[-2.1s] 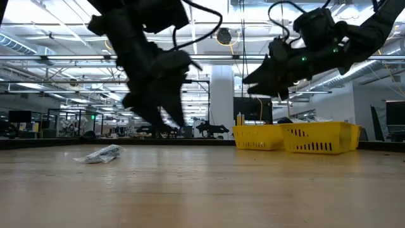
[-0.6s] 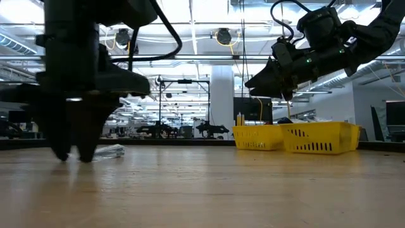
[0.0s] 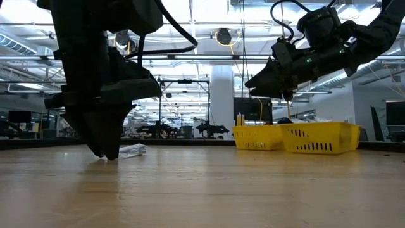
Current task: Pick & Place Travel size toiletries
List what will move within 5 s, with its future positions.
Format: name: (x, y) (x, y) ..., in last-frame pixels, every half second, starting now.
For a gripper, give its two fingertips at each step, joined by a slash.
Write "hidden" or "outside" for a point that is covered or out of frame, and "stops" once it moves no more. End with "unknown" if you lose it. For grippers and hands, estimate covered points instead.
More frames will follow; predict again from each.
small plastic toiletry packet: (123, 152) (126, 152) (131, 152) (154, 134) (213, 54) (246, 30) (244, 33) (242, 37) (251, 90) (263, 124) hidden
robot's left gripper: (100, 164)/(109, 167) (111, 157)/(134, 161) (111, 174)/(129, 178) (138, 161)/(140, 161) (224, 46)/(225, 46) (251, 25)/(251, 24) (253, 27)/(254, 26) (247, 37)/(254, 25) (209, 16)/outside (172, 23)/(179, 2) (136, 21)/outside
robot's right gripper: (246, 86)/(250, 93) (246, 86)/(250, 93) (247, 86)/(250, 94) (247, 87)/(251, 95) (247, 43)/(243, 55) (253, 9)/(246, 26) (246, 17)/(244, 22) (240, 36)/(240, 39) (248, 91)/(249, 92) (265, 118)/(267, 118) (258, 102)/(269, 111)

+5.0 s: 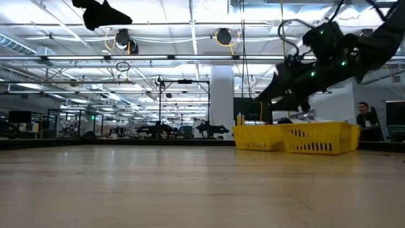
robot's left gripper: (136, 21)/outside (120, 38)/(117, 19) (104, 60)/(97, 42) (99, 65)/(91, 49) stops
robot's right gripper: (258, 102)/(269, 111) (295, 18)/(279, 43) (322, 15)/(301, 39) (329, 32)/(308, 54) (318, 58)/(304, 73) stops

